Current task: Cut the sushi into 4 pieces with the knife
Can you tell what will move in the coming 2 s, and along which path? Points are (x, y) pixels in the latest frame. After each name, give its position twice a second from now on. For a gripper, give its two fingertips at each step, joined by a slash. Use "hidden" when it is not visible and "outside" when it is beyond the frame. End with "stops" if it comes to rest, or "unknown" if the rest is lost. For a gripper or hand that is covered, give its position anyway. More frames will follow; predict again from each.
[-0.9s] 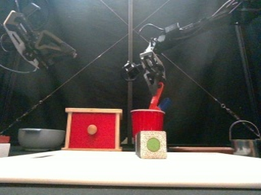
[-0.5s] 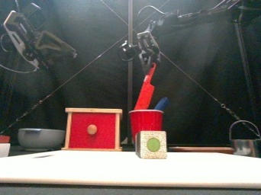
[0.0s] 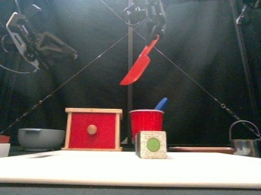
red plastic knife: (139, 64) (132, 47) (137, 51) (139, 60) (138, 63)
left gripper: (77, 53)/(76, 57) (78, 49)/(77, 53) (77, 43)/(77, 48) (88, 42)/(94, 61) (109, 52)/(111, 68)
right gripper: (147, 45)/(151, 44) (148, 28)/(153, 28) (161, 36)/(164, 38) (167, 50)/(170, 53) (166, 52)/(169, 54)

